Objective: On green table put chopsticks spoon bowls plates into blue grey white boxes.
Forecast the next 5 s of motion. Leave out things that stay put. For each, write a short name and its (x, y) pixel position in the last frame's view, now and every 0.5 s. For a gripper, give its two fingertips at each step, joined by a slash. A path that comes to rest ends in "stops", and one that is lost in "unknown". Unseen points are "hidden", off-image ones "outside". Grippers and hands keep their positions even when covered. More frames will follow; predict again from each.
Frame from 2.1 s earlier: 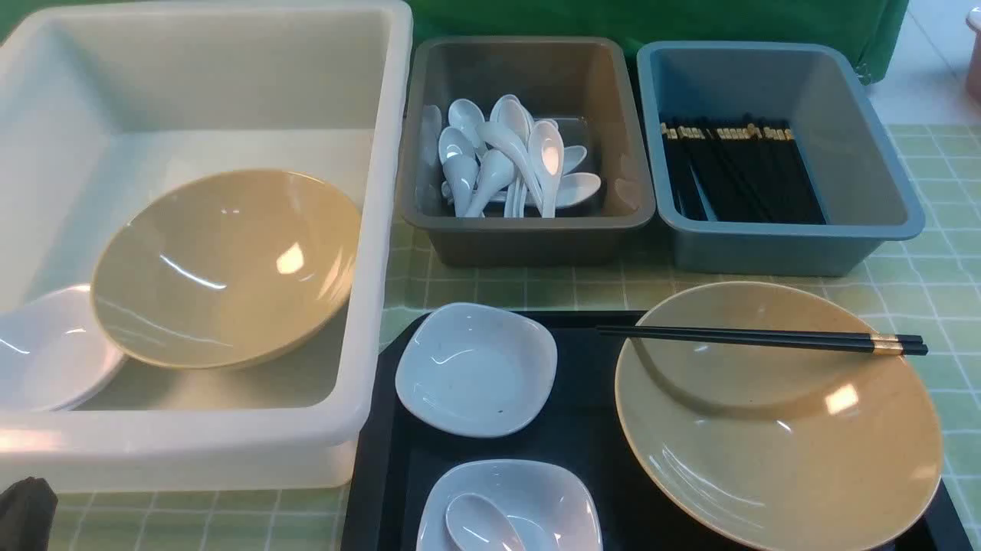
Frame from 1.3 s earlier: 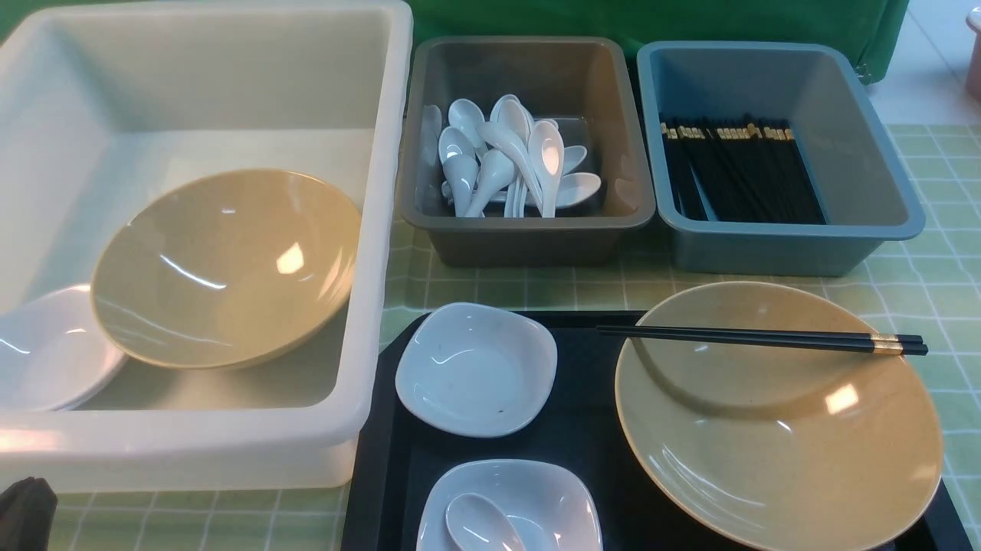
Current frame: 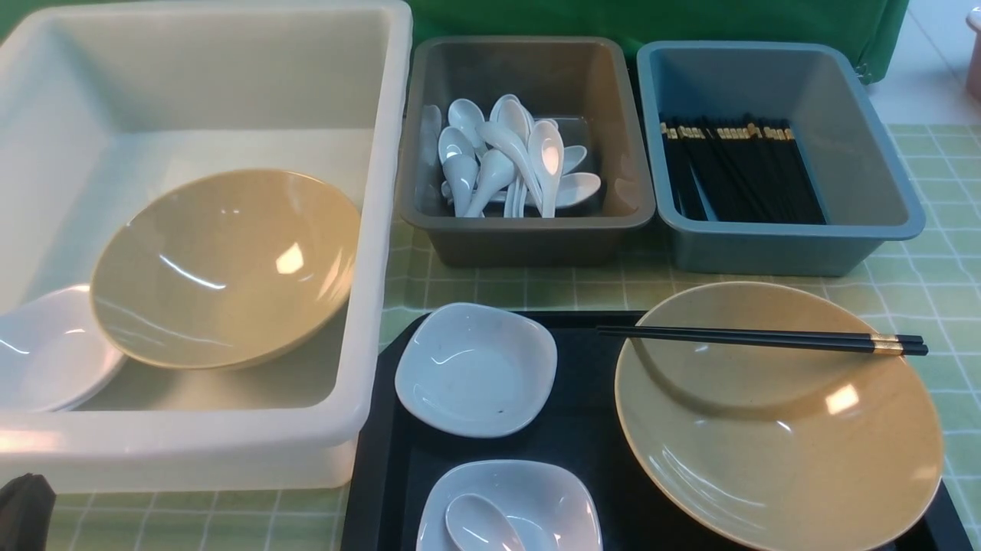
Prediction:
black chopstick: (762, 334) (762, 334) (762, 334) (762, 334) (762, 334) (762, 334) (762, 334) (762, 334) (784, 289) (805, 213) (789, 124)
black chopstick: (765, 341) (765, 341) (765, 341) (765, 341) (765, 341) (765, 341) (765, 341) (765, 341) (786, 296) (800, 216) (766, 115)
robot's left gripper: (36, 489)/(36, 489) outside outside outside (109, 252)/(109, 252) (165, 310)/(165, 310) (321, 386)/(321, 386) (373, 400)/(373, 400) (373, 400)/(373, 400) (373, 392)/(373, 392) (374, 373)/(374, 373)
robot's right gripper: outside outside outside outside (949, 245)/outside (806, 324)/(837, 307) (733, 319)/(772, 270) (724, 332)/(730, 265) (726, 344)/(726, 338) (771, 152)/(773, 150) (754, 66)/(757, 67)

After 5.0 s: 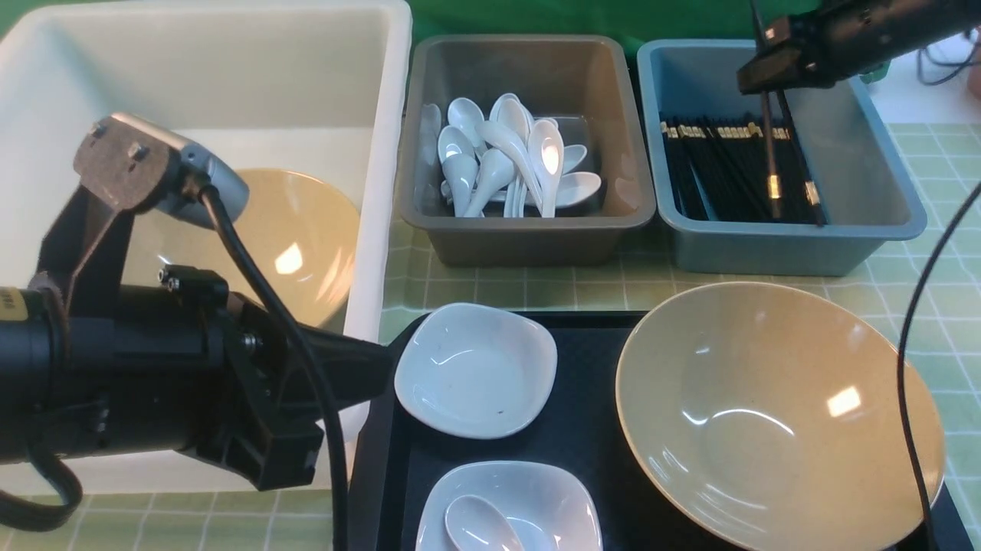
black chopstick: (789, 119) (779, 171) (779, 171) (779, 171) hidden hidden (779, 171) stops
black chopstick: (766, 110) (766, 171) (766, 171) (766, 171) hidden hidden (766, 171) stops
white soup spoon: (494, 534) (494, 534) (494, 534) (494, 534) (494, 534) (496, 535) (498, 536) (504, 351) (511, 120) (502, 140) (504, 160)
robot's left gripper: (374, 373)/(374, 373) (375, 372)/(375, 372) (369, 384)/(369, 385) (237, 416)/(237, 416) (75, 497)/(75, 498) (96, 524)/(96, 524) (96, 522)/(97, 522) (114, 315)/(115, 315) (179, 299)/(180, 300) (181, 302)/(181, 302) (221, 287)/(225, 289)
robot's right gripper: (756, 67)/(759, 68) (737, 48)/(774, 64) (727, 61)/(768, 56) (542, 304)/(574, 253) (488, 549)/(523, 483) outside/(526, 521) outside (494, 367)/(504, 357) (502, 71)/(515, 71) (492, 50)/(545, 53) (625, 8)/outside

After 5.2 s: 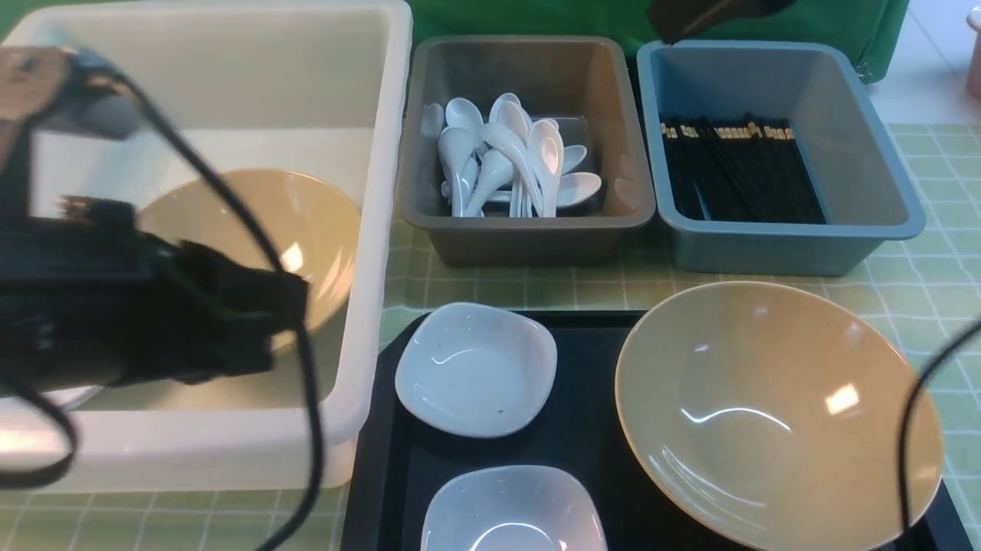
large tan bowl: (779, 416) (779, 416) (779, 416) (779, 416) (754, 381) (597, 238) (304, 130) (167, 222) (201, 254) (211, 257) (219, 260)
robot's left gripper: (280, 294)/(292, 297) (448, 356)/(505, 387) (591, 287)/(651, 302) (625, 330)/(676, 344) (652, 354)/(657, 356) (534, 130)/(535, 130) (114, 45)/(116, 44) (58, 227)/(60, 226) (63, 244)/(97, 233) outside/(52, 93) (390, 285)/(423, 345)
robot's right gripper: outside (941, 159)/outside outside outside outside outside (840, 240)/(844, 232) (833, 239)/(837, 229) (832, 250)/(837, 237) (834, 296)/(839, 280) (841, 355)/(845, 333)

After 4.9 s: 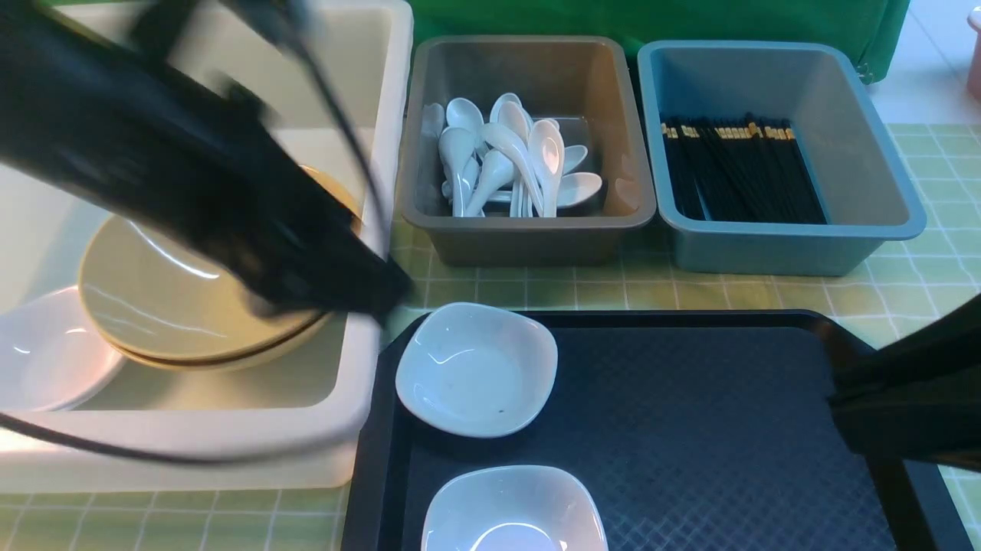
small white dish: (513, 528) (513, 528) (513, 528) (514, 534) (552, 510) (561, 365) (235, 248) (31, 261) (21, 292) (26, 315) (28, 332)
robot's left gripper: (345, 235)/(385, 294) (508, 430)/(503, 502) (546, 459)/(535, 527) (538, 491)/(533, 532) (556, 496)/(555, 500) (586, 330)/(586, 332) (104, 91)/(107, 92) outside outside outside outside
robot's right gripper: (840, 347)/(844, 326) (848, 360)/(853, 335) (849, 364)/(853, 336) (845, 374)/(850, 342) (845, 375)/(849, 341) (844, 377)/(849, 339) (841, 366)/(846, 326) (809, 271)/(812, 225) stops

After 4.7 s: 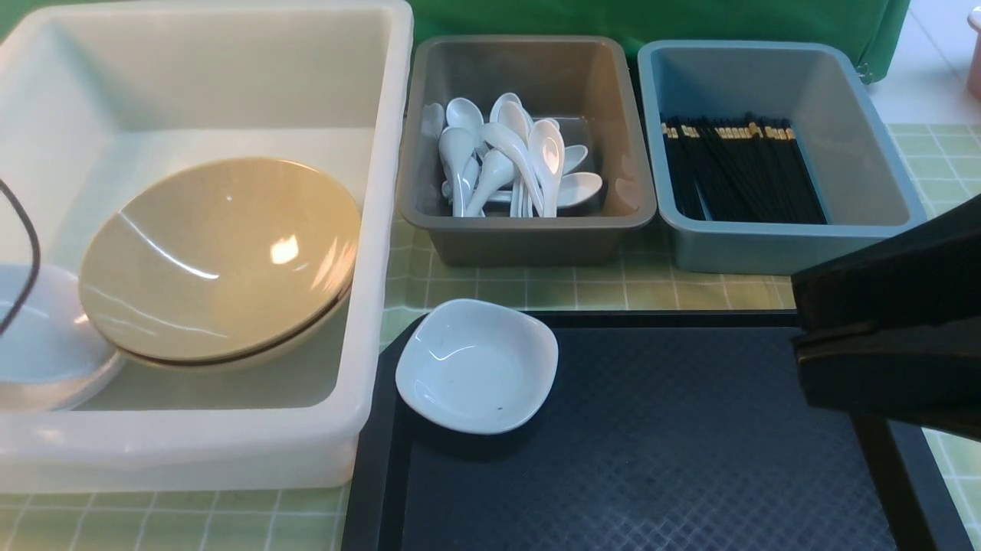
small white dish: (28, 324) (28, 337) (30, 343) (31, 344) (31, 344) hidden hidden hidden hidden (31, 344) (31, 344)
small white dish: (477, 366) (477, 366) (477, 366) (477, 366) (477, 366) (477, 366) (477, 367) (525, 385) (586, 404) (595, 406) (602, 396)
robot's left gripper: outside outside outside (349, 244)/(407, 268) (467, 237)/(487, 288) (504, 276)/(484, 329) (513, 311)/(497, 359) (499, 329)/(499, 336) (574, 341)/(575, 343) (560, 358)/(564, 363) (567, 361)/(580, 380)
robot's right gripper: (809, 274)/(812, 223) (809, 277)/(812, 225) (810, 297)/(811, 243) (813, 319)/(812, 263) (818, 354)/(813, 295) (820, 367)/(815, 307) (821, 371)/(815, 310) (821, 371)/(815, 310) (821, 371)/(815, 310) (821, 368)/(815, 307) (820, 359)/(816, 300)

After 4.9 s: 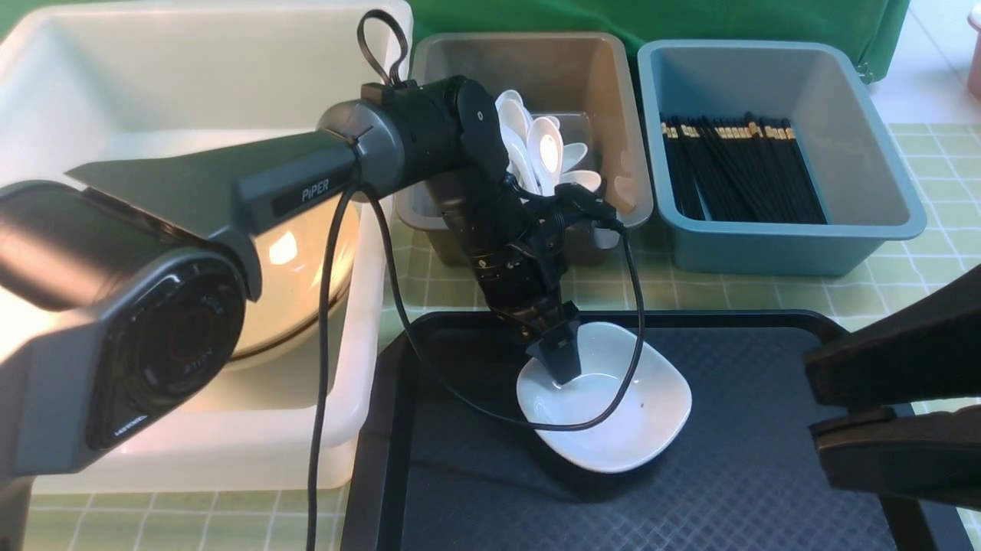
small white dish: (604, 396) (595, 393) (457, 230) hidden (3, 340) (15, 340) (25, 340) stops
robot's left gripper: (558, 359)/(571, 379) (577, 368)/(578, 370) (488, 200)/(489, 202) outside outside outside outside outside/(59, 186) (176, 231)/(194, 239) (204, 386)/(204, 386) (161, 549)/(161, 549)
robot's right gripper: (820, 359)/(816, 300) (820, 358)/(817, 299) (820, 358)/(817, 299) (817, 344)/(816, 286) (813, 313)/(814, 259) (813, 315)/(814, 262) (813, 313)/(814, 260) (808, 245)/(816, 197) (971, 222)/(977, 218) outside outside

